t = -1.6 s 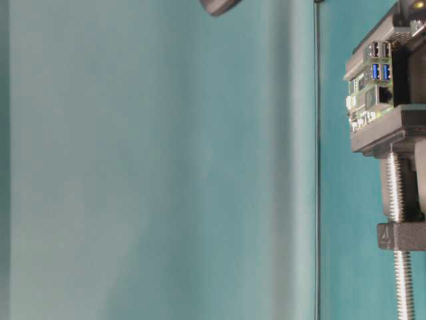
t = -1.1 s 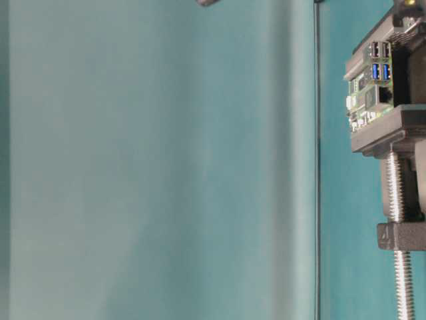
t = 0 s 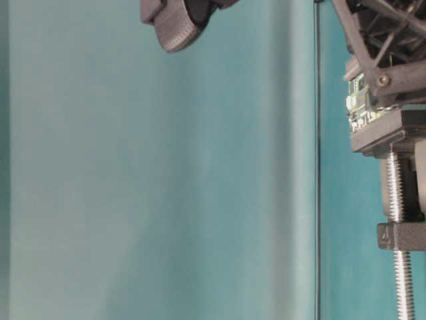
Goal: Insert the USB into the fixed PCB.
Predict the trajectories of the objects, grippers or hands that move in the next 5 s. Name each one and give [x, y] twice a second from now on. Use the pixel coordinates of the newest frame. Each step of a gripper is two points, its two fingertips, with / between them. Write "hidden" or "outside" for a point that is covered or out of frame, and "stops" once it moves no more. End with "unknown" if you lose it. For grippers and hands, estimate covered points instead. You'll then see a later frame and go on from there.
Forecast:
right gripper: [401, 43]/[401, 27] [403, 44]/[403, 28] [404, 45]/[404, 29] [406, 44]/[406, 28] [405, 45]/[405, 29] [398, 47]/[398, 31] [392, 47]/[392, 31] [386, 48]/[386, 32] stops

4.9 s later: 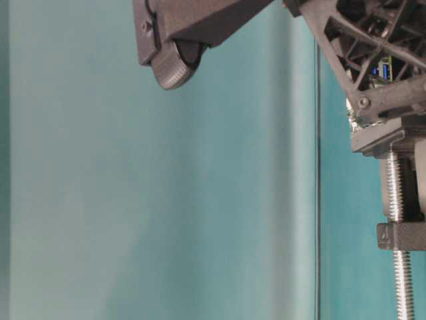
right gripper: [385, 51]/[385, 35] [385, 51]/[385, 35] [384, 51]/[384, 35] [384, 51]/[384, 35] [385, 54]/[384, 33] [388, 62]/[382, 20] [384, 57]/[369, 5] outside outside outside outside

